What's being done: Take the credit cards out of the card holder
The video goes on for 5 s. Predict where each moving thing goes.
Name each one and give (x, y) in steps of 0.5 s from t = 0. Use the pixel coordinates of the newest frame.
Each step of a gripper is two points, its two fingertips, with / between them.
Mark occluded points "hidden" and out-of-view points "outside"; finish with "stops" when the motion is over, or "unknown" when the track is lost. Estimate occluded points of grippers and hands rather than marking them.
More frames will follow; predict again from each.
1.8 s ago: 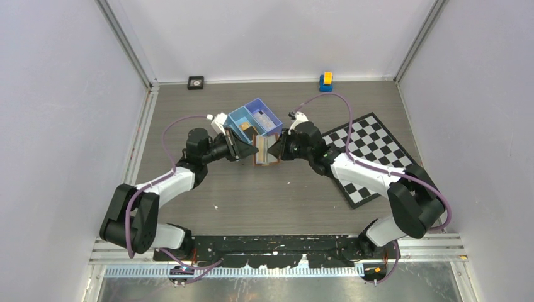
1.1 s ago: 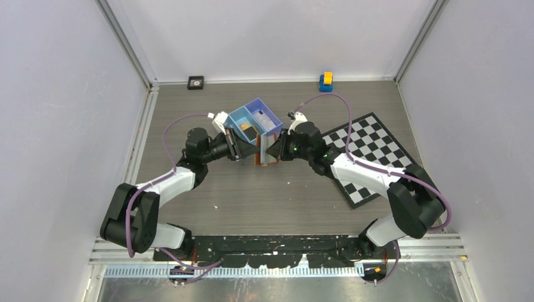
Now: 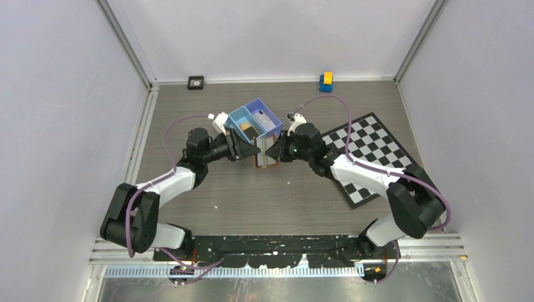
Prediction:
robot's left gripper: (257, 150)/(260, 149) (258, 149)/(260, 149) (259, 149)/(260, 149) (258, 152)/(258, 151) (256, 152)/(256, 152) (252, 150)/(255, 150) (251, 150)/(257, 148) (250, 150)/(259, 147) (253, 149)/(253, 149) (251, 148)/(251, 148) (249, 147)/(249, 147)

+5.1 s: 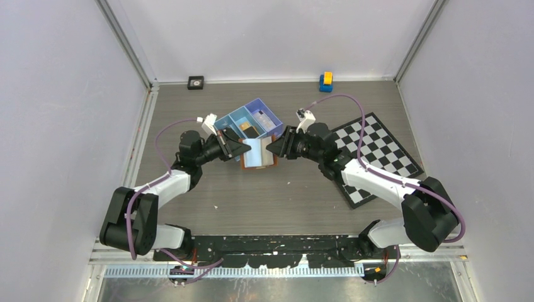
robot's right gripper: (267, 147)/(273, 147) (268, 149)/(269, 149) (266, 149)/(267, 149) (267, 149)/(270, 149) (264, 152)/(271, 152) (262, 155)/(266, 155) (266, 155)/(268, 155) (267, 152)/(273, 152) (286, 141)/(297, 142) (264, 155)/(267, 154) (267, 152)/(271, 152)

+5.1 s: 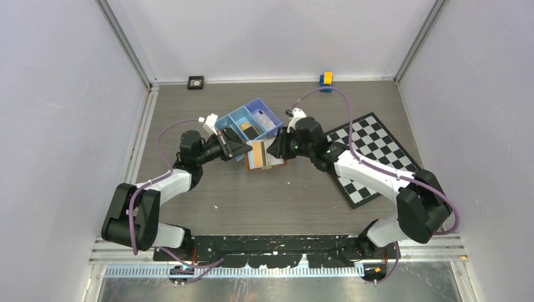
brown card holder: (265, 154) (269, 149) (268, 146) (268, 145) (266, 145) (263, 144) (252, 145) (237, 144) (224, 146) (218, 144) (217, 143)
orange credit card: (259, 154) (261, 150) (260, 146) (259, 145) (262, 144) (267, 143) (275, 139) (281, 136) (278, 137) (266, 130) (256, 126)
robot's left gripper: (251, 148)/(251, 147) (253, 143)/(253, 143) (252, 140)/(252, 139) (252, 138)/(252, 138) (250, 138)/(251, 138) (246, 139)/(246, 139) (236, 140)/(237, 140) (220, 143)/(221, 143) (208, 148)/(208, 148) (202, 148)/(203, 148) (201, 147)/(201, 147)
robot's right gripper: (268, 151)/(273, 150) (267, 145)/(273, 145) (266, 142)/(268, 143) (266, 140)/(266, 141) (266, 141)/(266, 141) (273, 139)/(273, 139) (283, 134)/(283, 134) (287, 133)/(287, 133) (285, 134)/(285, 134) (269, 125)/(269, 125) (257, 122)/(257, 122)

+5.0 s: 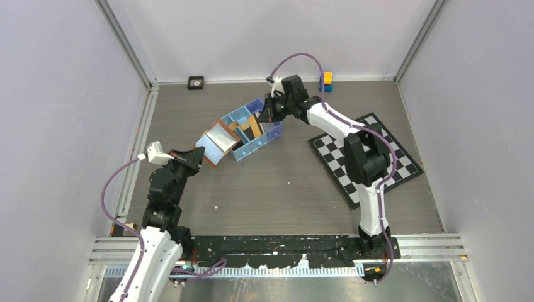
brown card holder: (217, 143) (217, 143) (218, 143) (219, 144) (217, 145) (216, 146) (216, 146) (226, 149) (241, 151) (260, 152) (266, 151)
blue compartment tray: (249, 129) (249, 129) (249, 129) (249, 128) (254, 131) (254, 131) (259, 131) stops
robot's left gripper: (201, 147)/(201, 147) (202, 148)/(202, 147) (202, 148)/(202, 147) (202, 149)/(203, 148) (201, 149)/(201, 149) (201, 150)/(201, 150) (201, 150)/(201, 150) (204, 151)/(205, 150) (229, 150)/(230, 150) (247, 147)/(247, 147) (250, 148)/(252, 147)
robot's right gripper: (258, 121)/(258, 121) (249, 126)/(255, 125) (248, 134)/(255, 131) (252, 138)/(254, 137) (252, 141)/(261, 137) (253, 141)/(255, 140) (257, 140)/(258, 140) (247, 144)/(259, 140) (268, 151)/(287, 145) (262, 156)/(276, 151) (274, 151)/(275, 151)

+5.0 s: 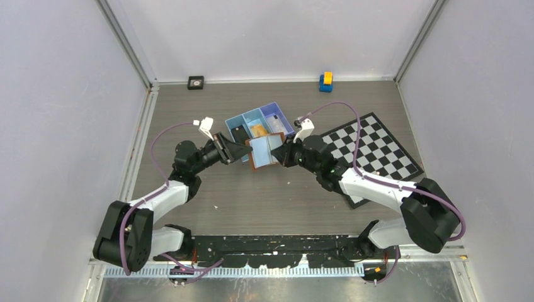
robot's left gripper: (250, 148)/(252, 147) (255, 147)/(256, 147) (243, 148)/(250, 147) (255, 153)/(256, 153) (255, 150)/(255, 150) (258, 154)/(259, 154) (260, 153)/(260, 153) (260, 151)/(260, 151) (259, 152)/(263, 152) (254, 154)/(255, 154) (250, 155)/(250, 155)
robot's right gripper: (273, 151)/(274, 151) (274, 151)/(275, 151) (277, 147)/(278, 147) (275, 149)/(276, 149) (267, 151)/(275, 151) (261, 153)/(272, 154) (261, 154)/(272, 154) (265, 151)/(271, 152) (267, 153)/(269, 153) (271, 149)/(283, 150) (275, 145)/(286, 144)

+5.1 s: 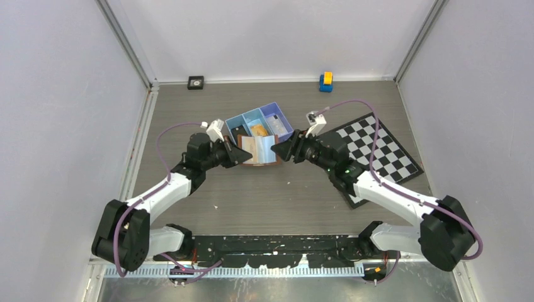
brown card holder: (259, 150) (262, 149) (264, 151) (266, 148) (272, 145) (272, 147) (270, 148) (270, 148) (270, 157) (273, 166) (271, 166)
robot's left gripper: (250, 155)/(251, 155) (258, 154)/(258, 154) (255, 156)/(256, 155) (260, 153)/(261, 152) (263, 150)/(263, 150) (263, 152)/(263, 152) (262, 152)/(263, 152) (262, 154)/(264, 154) (261, 159)/(262, 159) (262, 169)/(264, 168) (260, 169)/(264, 167)
robot's right gripper: (272, 148)/(280, 146) (266, 154)/(270, 153) (286, 142)/(295, 143) (267, 153)/(272, 153) (269, 141)/(271, 142) (269, 143)/(272, 144) (266, 145)/(269, 146) (269, 146)/(269, 146) (270, 156)/(270, 156) (272, 165)/(272, 165) (270, 167)/(270, 167)

